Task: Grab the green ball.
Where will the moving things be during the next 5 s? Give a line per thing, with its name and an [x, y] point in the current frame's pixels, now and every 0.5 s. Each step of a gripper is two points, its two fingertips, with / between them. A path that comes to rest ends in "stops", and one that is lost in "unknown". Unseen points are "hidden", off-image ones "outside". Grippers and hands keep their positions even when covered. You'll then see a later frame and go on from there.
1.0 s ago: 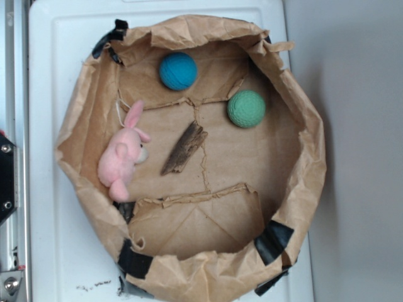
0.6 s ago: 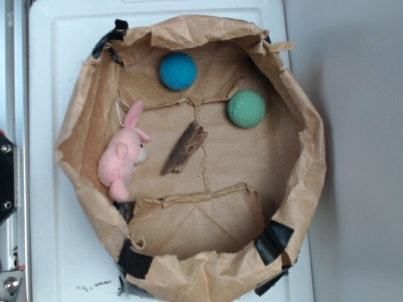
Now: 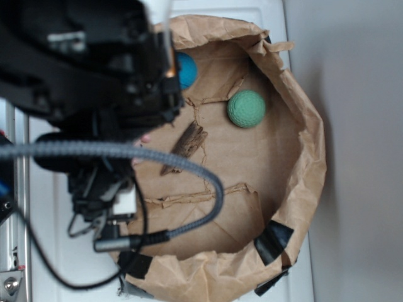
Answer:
black robot gripper: [98, 129]/[148, 129] [105, 130]/[155, 130] [134, 125]/[180, 125] [194, 118]/[236, 118] [205, 121]/[246, 121] [169, 135]/[211, 135] [190, 148]/[232, 148] [211, 143]/[252, 143] [205, 120]/[247, 120] [213, 118]/[252, 118] [238, 113]/[276, 113]

